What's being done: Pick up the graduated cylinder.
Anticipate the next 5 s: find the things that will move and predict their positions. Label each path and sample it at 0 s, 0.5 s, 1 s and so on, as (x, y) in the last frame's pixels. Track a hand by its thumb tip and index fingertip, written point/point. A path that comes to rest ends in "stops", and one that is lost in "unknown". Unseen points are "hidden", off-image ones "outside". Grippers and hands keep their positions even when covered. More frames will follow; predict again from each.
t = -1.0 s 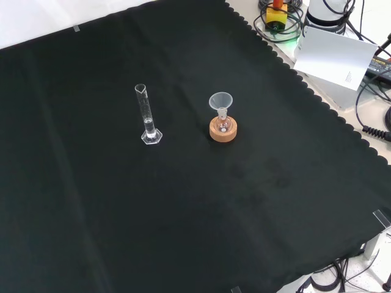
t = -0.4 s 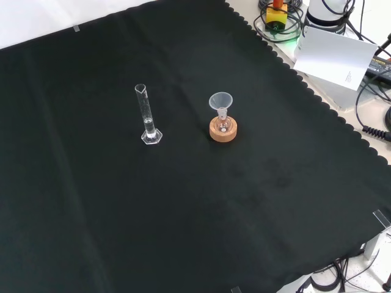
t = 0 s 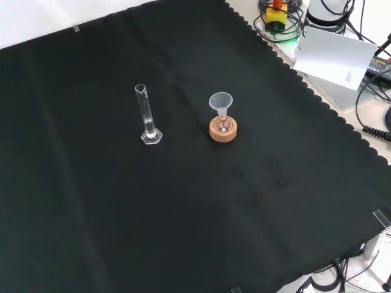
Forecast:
white and black robot hand: outside outside outside (157, 32)/(118, 24) (152, 48)/(114, 41) (154, 60)/(116, 53) (158, 75)/(120, 70) (159, 87)/(122, 84) (161, 94)/(125, 92) (163, 101)/(128, 100) (162, 105)/(128, 106)

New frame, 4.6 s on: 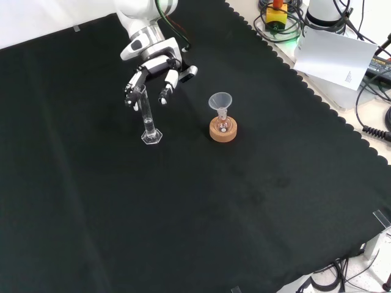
clear glass graduated cylinder: (147, 114) (147, 114) (147, 114) (147, 114) (147, 114) (147, 114) (147, 114) (147, 113) (147, 111) (149, 102) (152, 89)
white and black robot hand: (163, 102)/(128, 102) (161, 106)/(128, 107) (159, 110)/(127, 112) (162, 115)/(129, 116) (161, 115)/(131, 116) (161, 115)/(132, 116) (159, 115)/(133, 116) (156, 115)/(135, 116) (154, 113)/(138, 115) (157, 107)/(140, 108) (161, 96)/(144, 97)

